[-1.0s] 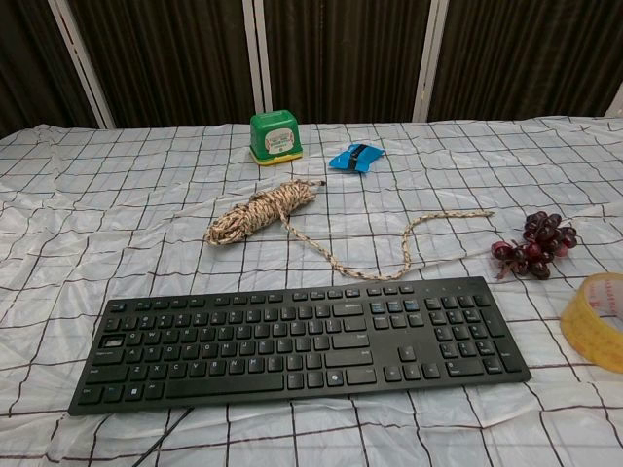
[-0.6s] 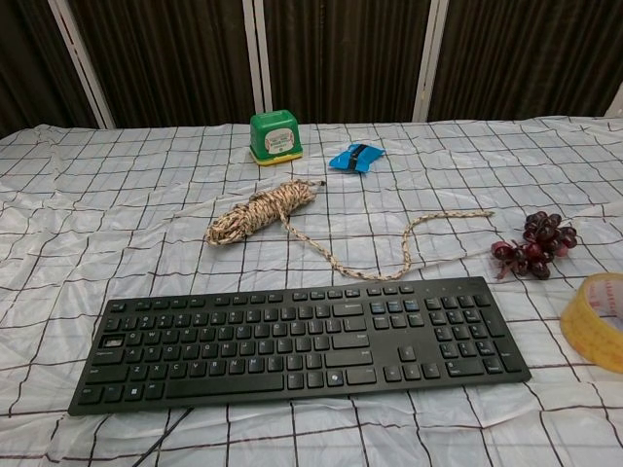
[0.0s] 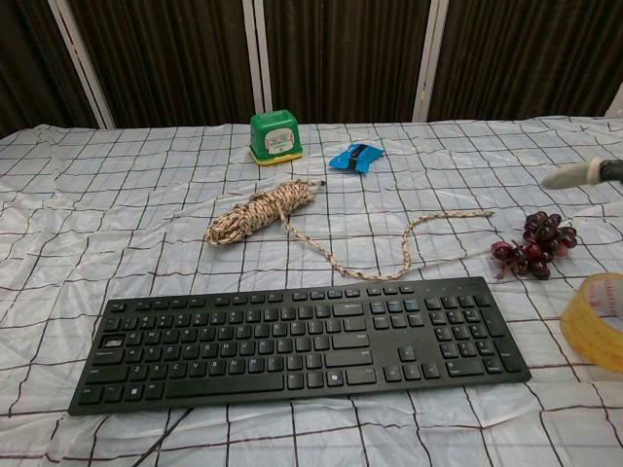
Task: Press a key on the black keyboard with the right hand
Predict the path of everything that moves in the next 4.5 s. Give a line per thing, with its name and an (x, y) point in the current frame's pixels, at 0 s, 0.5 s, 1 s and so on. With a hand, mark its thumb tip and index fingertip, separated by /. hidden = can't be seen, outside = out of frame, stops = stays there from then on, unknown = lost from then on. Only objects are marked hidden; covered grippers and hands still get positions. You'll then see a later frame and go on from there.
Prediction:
right robot hand: (621, 261)/(542, 183) (528, 358)/(444, 272) (499, 400)/(422, 327) (480, 420)/(409, 349) (468, 420)/(401, 354) (465, 417)/(402, 353) (460, 416)/(398, 352) (460, 400)/(401, 336) (492, 350)/(434, 283) (535, 312)/(475, 236)

